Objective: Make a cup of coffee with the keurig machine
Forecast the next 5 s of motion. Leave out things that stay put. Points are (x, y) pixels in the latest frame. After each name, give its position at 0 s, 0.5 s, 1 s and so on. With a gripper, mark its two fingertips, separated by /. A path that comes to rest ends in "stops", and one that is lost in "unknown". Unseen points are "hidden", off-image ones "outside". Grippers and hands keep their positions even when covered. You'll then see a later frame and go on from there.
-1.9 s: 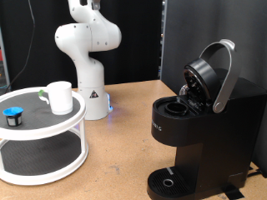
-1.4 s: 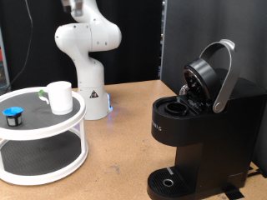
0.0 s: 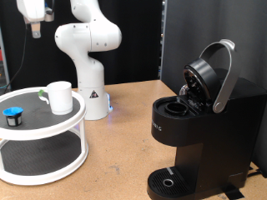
black coffee pod with blue top: (13, 116) (13, 116) (13, 116) (13, 116) (13, 116) (13, 116) (13, 116) (13, 116) (13, 116) (14, 115) (17, 106)
gripper: (37, 35)/(33, 29) (32, 40)/(26, 35) (11, 53)/(9, 45) (6, 63)/(3, 52) (8, 63)/(5, 53) (13, 81)/(9, 71) (12, 96)/(8, 86) (11, 109)/(7, 97) (12, 116)/(8, 104) (14, 120)/(10, 107) (14, 117)/(11, 109)

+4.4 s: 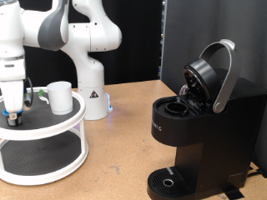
black coffee pod with blue top: (13, 116) (16, 108) (19, 99) (23, 90) (58, 91) (69, 90) (99, 86) (113, 85) (128, 84) (146, 82) (154, 82)
gripper: (14, 120)/(10, 107) (14, 117)/(11, 109) (14, 109)/(12, 102) (11, 87)/(8, 81) (34, 92)/(30, 85) (60, 91)/(58, 85) (75, 89)/(74, 84) (103, 86)/(101, 81) (111, 86)/(110, 81) (140, 77)/(135, 73) (152, 80)/(146, 75)

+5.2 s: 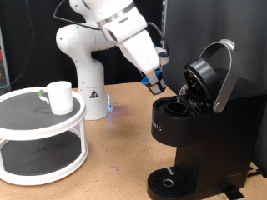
black coffee pod with blue top: (155, 82) (163, 86) (170, 89) (175, 94) (174, 100) (173, 103) (174, 103) (174, 103) (175, 103) (175, 102) (175, 100)
gripper: (153, 82)/(149, 77) (157, 83)/(150, 78) (169, 85)/(161, 80) (174, 89)/(166, 84) (177, 97)/(168, 91) (174, 103)/(166, 96) (175, 104)/(167, 97) (177, 103)/(169, 96) (175, 105)/(167, 97) (176, 105)/(168, 97) (177, 103)/(169, 95)

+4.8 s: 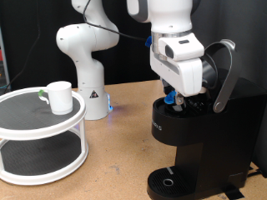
black coffee pod with blue top: (176, 100) (175, 100) (176, 103) (177, 107) stops
gripper: (177, 103)/(168, 96) (178, 102)/(169, 94) (178, 101)/(169, 93) (179, 101)/(169, 93) (181, 103)/(168, 92) (188, 103)/(174, 94) (166, 95)/(153, 86) (165, 81)/(154, 74) (159, 49)/(149, 45) (164, 45)/(152, 41) (197, 43)/(181, 39)

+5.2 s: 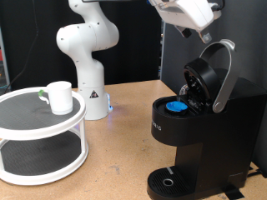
black Keurig lid with silver handle: (212, 76) (212, 76) (212, 76) (212, 76) (212, 76) (210, 76) (201, 77) (195, 87) (188, 97) (187, 100) (187, 100)
gripper: (204, 44)/(188, 39) (207, 39)/(191, 34) (218, 34)/(201, 30) (228, 33)/(215, 31) (231, 34)/(228, 33) (233, 41)/(233, 41) (226, 42)/(226, 42) (199, 43)/(199, 43) (173, 61)/(173, 61) (161, 92)/(161, 92) (161, 94)/(161, 94)

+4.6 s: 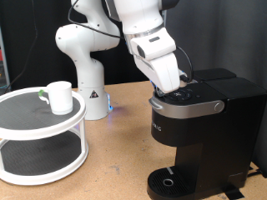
gripper: (161, 94)/(161, 94) (161, 94)/(161, 94) (168, 87)/(168, 87) (173, 67)/(173, 67) (155, 69)/(155, 69) (151, 67)/(151, 67) (143, 59)/(143, 59) (143, 61)/(143, 61) (124, 54)/(124, 54) (114, 50)/(114, 50) (98, 46)/(98, 46)

